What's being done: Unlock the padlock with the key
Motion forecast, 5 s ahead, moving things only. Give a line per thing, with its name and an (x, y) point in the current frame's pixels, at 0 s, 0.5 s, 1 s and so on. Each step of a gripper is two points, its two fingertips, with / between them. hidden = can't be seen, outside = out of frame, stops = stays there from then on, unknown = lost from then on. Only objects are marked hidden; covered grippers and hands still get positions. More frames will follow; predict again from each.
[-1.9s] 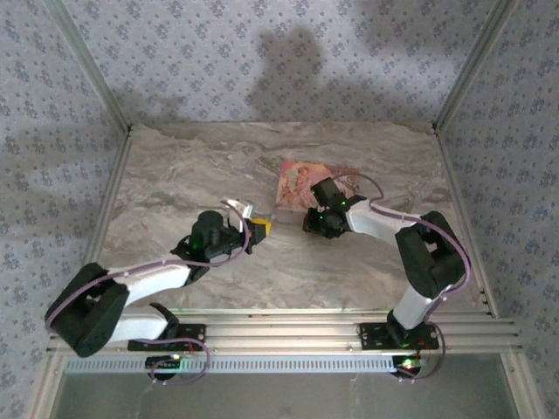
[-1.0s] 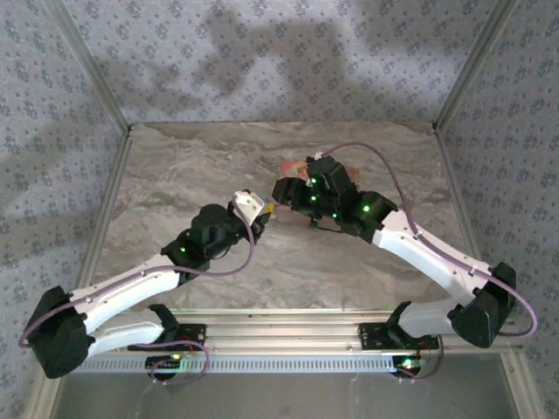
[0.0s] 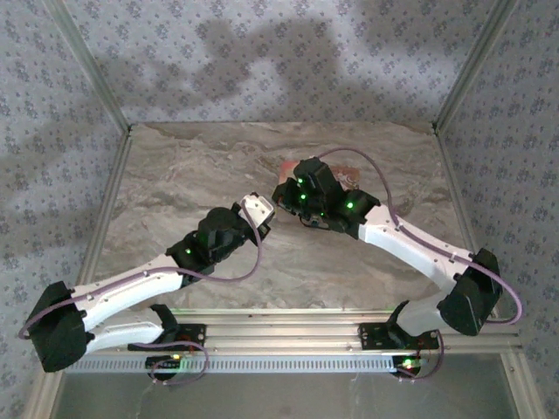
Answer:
small silver key: hidden (273, 188) (271, 188) (268, 189) (266, 189) hidden hidden hidden (275, 207) (272, 202) (268, 195)
robot's left gripper: (273, 204)/(273, 204) (266, 207)/(276, 217) (255, 192)/(261, 198) (263, 189)/(265, 195) (268, 191)/(269, 196) (271, 194)/(271, 196) (271, 194)/(271, 194) (270, 203)/(270, 203) (269, 205)/(269, 205) (267, 196)/(267, 196) (262, 190)/(262, 190)
robot's right gripper: (274, 196)/(274, 196) (271, 188)/(271, 188) (270, 192)/(270, 192) (265, 188)/(265, 188) (264, 182)/(264, 182) (262, 186)/(262, 186) (262, 185)/(265, 182) (267, 184)/(273, 180) (284, 203)/(289, 200) (263, 229)/(271, 219) (257, 215)/(267, 204)

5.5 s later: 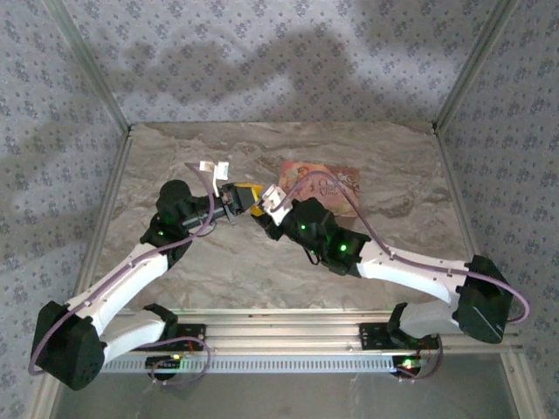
small silver key: (264, 189) hidden (275, 190) (277, 202) (281, 223) (284, 243) (284, 245) (284, 248) (285, 240) (280, 217) (279, 212)
robot's left gripper: (261, 188)/(261, 188) (260, 188)/(260, 188) (259, 194)/(261, 196) (243, 202)/(252, 217) (273, 226)/(277, 245) (278, 231)/(281, 247) (283, 240)/(284, 251) (284, 248)/(284, 248) (281, 239)/(281, 239) (272, 215)/(272, 215) (276, 212)/(276, 212)
robot's right gripper: (253, 206)/(260, 198) (260, 197)/(260, 197) (266, 202)/(266, 202) (289, 206)/(289, 206) (293, 240)/(293, 240) (292, 250)/(292, 250) (289, 252)/(289, 252) (290, 256)/(291, 256) (284, 235)/(292, 227) (289, 215)/(298, 207) (278, 209)/(283, 204)

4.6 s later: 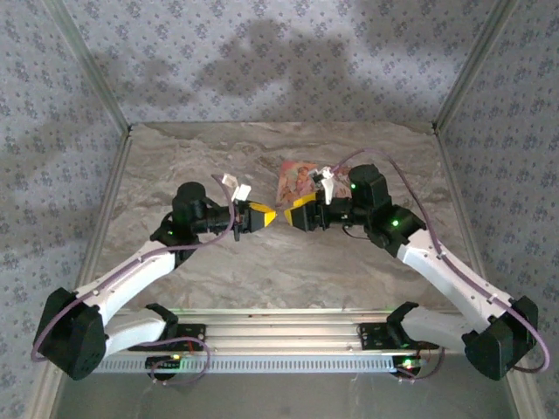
small silver key: (279, 213) (279, 211) (278, 210) (277, 211) (278, 211) (279, 212) (279, 212) (279, 212) (279, 214) (269, 224) (266, 229)
robot's left gripper: (274, 214)/(274, 214) (275, 211)/(275, 211) (270, 209)/(273, 217) (275, 210)/(277, 218) (278, 213)/(278, 216) (278, 213)/(279, 216) (278, 213)/(278, 216) (278, 212)/(279, 215) (278, 212)/(278, 212) (265, 226)/(265, 226) (260, 233)/(260, 233)
robot's right gripper: (285, 213)/(294, 206) (278, 208)/(280, 205) (279, 206)/(279, 206) (279, 210)/(279, 210) (279, 210)/(279, 210) (281, 209)/(281, 209) (281, 208)/(281, 208) (281, 208)/(281, 208) (280, 208)/(285, 202) (301, 206)/(318, 205) (314, 225)/(330, 226)

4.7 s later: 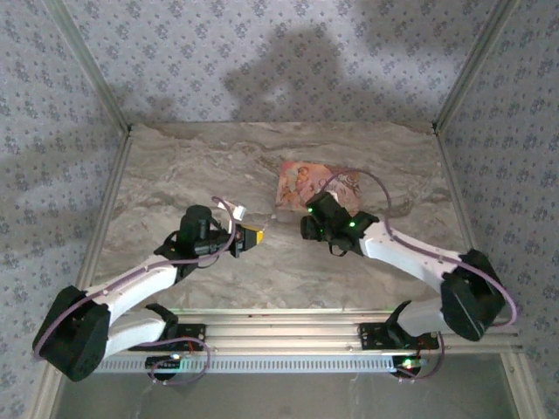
pink illustrated box: (317, 193) (317, 192) (316, 190) (314, 190) (308, 191) (302, 193) (296, 193) stops
small silver key: (266, 228) (266, 230) (266, 233) (268, 233) (274, 231) (280, 229) (283, 225) (283, 220) stops
robot's left gripper: (262, 234)/(262, 234) (260, 234)/(260, 234) (261, 236)/(261, 236) (261, 238)/(261, 238) (265, 240)/(265, 240) (277, 236)/(277, 236) (278, 227)/(278, 227) (278, 222)/(278, 222) stops
robot's right gripper: (307, 225)/(324, 225) (312, 223)/(327, 224) (309, 220)/(322, 221) (314, 218)/(316, 218) (302, 216)/(305, 216) (292, 214)/(294, 215) stops

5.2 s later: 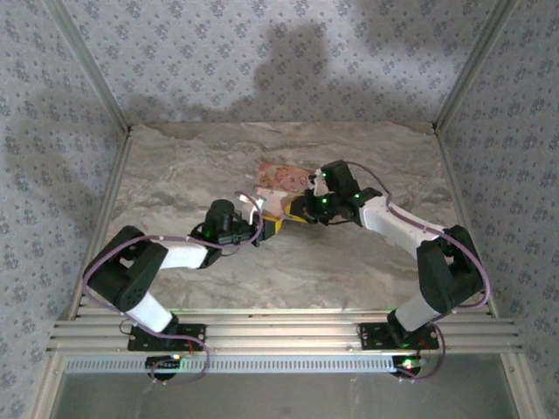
pink illustrated box: (297, 194) (296, 194) (296, 194) (296, 194) (294, 193) (290, 196) (286, 201) stops
small blue padlock: (289, 216) (288, 216) (287, 216) (287, 216) (286, 215) (284, 222) (282, 235) stops
small silver key: (285, 219) (285, 220) (285, 219) (285, 219) (284, 217) (282, 225) (280, 239) (280, 242) stops
robot's left gripper: (280, 223)/(280, 223) (280, 226)/(280, 226) (281, 224)/(281, 224) (281, 223)/(281, 223) (282, 219)/(282, 219) (279, 222)/(279, 222) (280, 242)/(280, 242) (277, 245)/(277, 245) stops
robot's right gripper: (288, 213)/(290, 214) (287, 214)/(289, 215) (287, 213)/(289, 214) (287, 213)/(289, 214) (285, 213)/(286, 214) (282, 215)/(284, 216) (279, 234)/(286, 237) (281, 225)/(297, 230) (282, 239)/(297, 245) (280, 236)/(293, 244) (280, 235)/(289, 240)

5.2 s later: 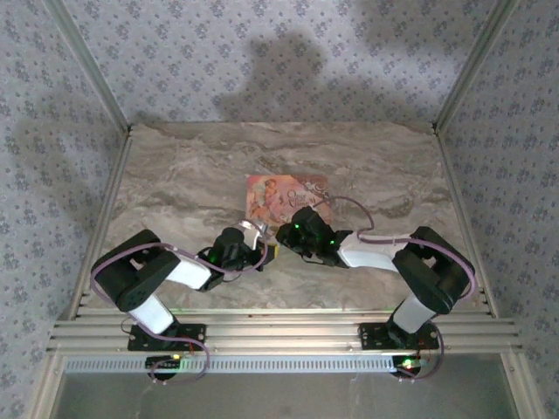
robot's right gripper: (279, 235)/(287, 239) (282, 237)/(285, 239) (282, 237)/(290, 242) (280, 236)/(293, 245) (280, 238)/(292, 247) (287, 242)/(290, 244) (286, 240)/(294, 246) (290, 239)/(298, 247) (295, 236)/(302, 244) (293, 241)/(297, 246) (293, 241)/(296, 245)

